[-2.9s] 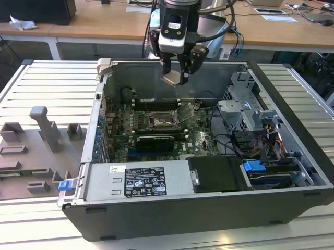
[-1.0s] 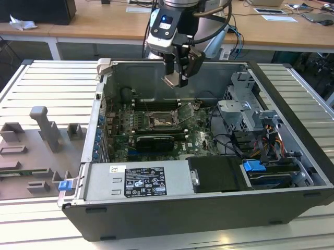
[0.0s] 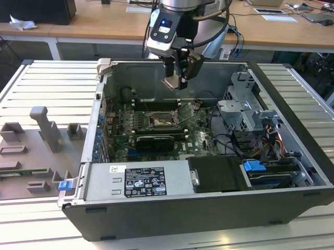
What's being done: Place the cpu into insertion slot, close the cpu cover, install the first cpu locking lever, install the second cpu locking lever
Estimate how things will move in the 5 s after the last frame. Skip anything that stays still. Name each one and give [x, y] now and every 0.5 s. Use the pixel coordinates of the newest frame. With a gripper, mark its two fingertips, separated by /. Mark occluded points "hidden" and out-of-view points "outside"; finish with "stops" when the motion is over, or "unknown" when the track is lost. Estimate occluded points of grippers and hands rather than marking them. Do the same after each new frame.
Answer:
silver square CPU: [173, 82] [173, 82] [173, 83] [173, 84] [172, 84] [172, 85] [172, 86] [172, 86] stops
gripper: [182, 90]/[170, 80] [181, 91]/[171, 81] [181, 92]/[171, 81] [181, 92]/[172, 82] [181, 93]/[172, 82] [181, 93]/[173, 83] [180, 94]/[173, 83] [180, 95]/[173, 84] stops

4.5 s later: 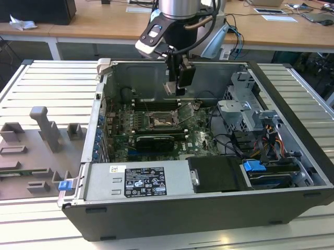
silver square CPU: [172, 88] [172, 89] [172, 90] [172, 90] [172, 91] [172, 92] [171, 93] [171, 93] [171, 94] [171, 97] [171, 99]
gripper: [180, 96]/[174, 85] [179, 97]/[174, 86] [179, 98]/[174, 87] [179, 99]/[174, 88] [179, 100]/[174, 89] [179, 100]/[174, 89] [179, 101]/[174, 90] [178, 102]/[174, 91] [178, 103]/[174, 91] [177, 105]/[174, 94] [177, 108]/[174, 96]

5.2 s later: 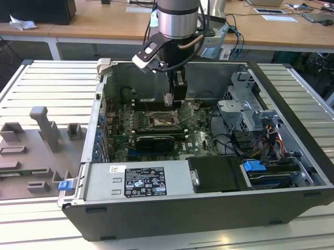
silver square CPU: [171, 100] [171, 101] [170, 103] [170, 104] [170, 105] [170, 106] [170, 107] [170, 108] [170, 109] stops
gripper: [177, 108]/[174, 97] [176, 111]/[174, 100] [176, 112]/[174, 101] [176, 113]/[173, 102] [176, 114]/[173, 103] [176, 115]/[173, 103] [176, 115]/[173, 104] [176, 116]/[173, 105] stops

